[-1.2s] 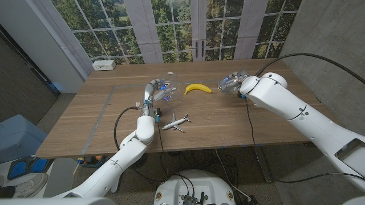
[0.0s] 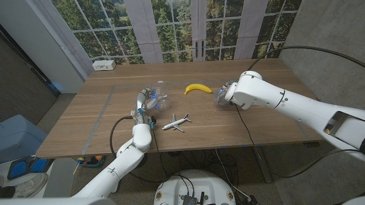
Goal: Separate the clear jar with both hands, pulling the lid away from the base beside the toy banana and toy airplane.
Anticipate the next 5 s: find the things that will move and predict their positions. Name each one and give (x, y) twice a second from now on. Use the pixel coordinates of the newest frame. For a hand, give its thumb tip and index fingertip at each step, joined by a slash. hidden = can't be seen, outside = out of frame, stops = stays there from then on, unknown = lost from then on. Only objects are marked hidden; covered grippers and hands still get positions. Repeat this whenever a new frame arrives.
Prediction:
round silver jar lid: (220, 98) (221, 102) (224, 103) (227, 105) stops
left robot hand: (167, 96)/(157, 90) (167, 98)/(156, 92) (168, 98)/(156, 91) (168, 97)/(156, 88) (169, 96)/(155, 86) (168, 90)/(153, 82) (162, 80)/(151, 74) (158, 76)/(152, 69) (156, 76)/(153, 65) (154, 75)/(151, 64) (150, 75)/(147, 63)
right robot hand: (217, 103)/(216, 96) (218, 107)/(217, 100) (220, 108)/(219, 101) (221, 108)/(222, 101) (218, 107)/(222, 100) (215, 102)/(220, 96) (216, 88)/(220, 86) (221, 88)/(221, 83) (226, 93)/(222, 83) (224, 81)/(223, 72) (228, 73)/(229, 64)

